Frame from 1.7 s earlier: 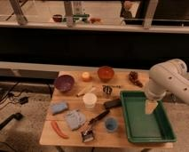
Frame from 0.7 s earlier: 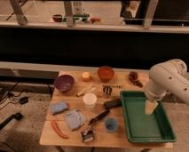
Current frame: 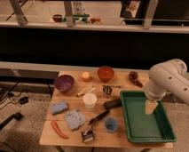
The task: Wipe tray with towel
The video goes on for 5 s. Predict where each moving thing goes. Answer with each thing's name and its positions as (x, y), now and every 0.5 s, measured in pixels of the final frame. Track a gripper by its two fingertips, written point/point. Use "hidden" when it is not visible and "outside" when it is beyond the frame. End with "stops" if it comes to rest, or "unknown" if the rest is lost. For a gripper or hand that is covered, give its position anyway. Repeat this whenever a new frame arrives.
robot's right gripper: (147, 111)/(142, 90) (147, 111)/(142, 90) (147, 111)/(142, 90) (139, 114)/(133, 92) (117, 120)/(109, 97) (115, 120)/(106, 98) (112, 121)/(103, 99) (92, 122)/(82, 101) (71, 123)/(61, 102) (71, 124)/(63, 105) (74, 125)/(65, 107)

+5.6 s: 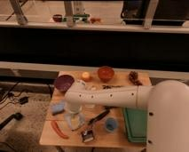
light grey towel: (75, 119) (75, 119) (75, 119) (73, 118) (71, 116) (72, 114) (78, 105) (87, 99) (92, 98) (97, 97) (109, 96)
robot's right gripper: (73, 127)/(64, 110) (75, 128)/(66, 111) (75, 126)/(68, 112) (73, 125)/(69, 117) (71, 121)/(71, 120) (71, 115)/(71, 114) (78, 104)/(78, 103) (93, 99)/(93, 97) (96, 99)/(95, 97) (96, 98)/(96, 97) (114, 97)/(114, 95)

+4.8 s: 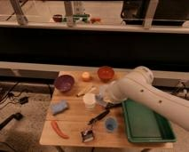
light grey towel: (102, 96) (119, 95) (127, 92) (131, 93) (134, 97) (134, 98) (132, 98) (131, 101) (131, 106) (131, 107) (132, 109)
robot's right gripper: (104, 97)/(104, 95) (123, 96)/(123, 95) (130, 92)/(130, 91) (137, 94)/(137, 93) (136, 97)/(137, 95) (136, 97)/(136, 96) (132, 99)/(132, 98) (131, 103)/(131, 101) (131, 108)/(131, 107) stops

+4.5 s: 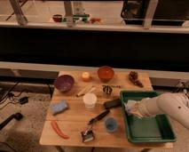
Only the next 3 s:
light grey towel: (131, 107) (132, 109) (134, 111) (137, 115) (142, 122) (144, 126) (145, 123)
robot's right gripper: (131, 109)/(131, 108) (131, 109)/(131, 108) (132, 110)/(132, 109) (139, 118)/(139, 117) (144, 127)/(144, 126) (147, 130)/(147, 129) (147, 128)/(147, 126)

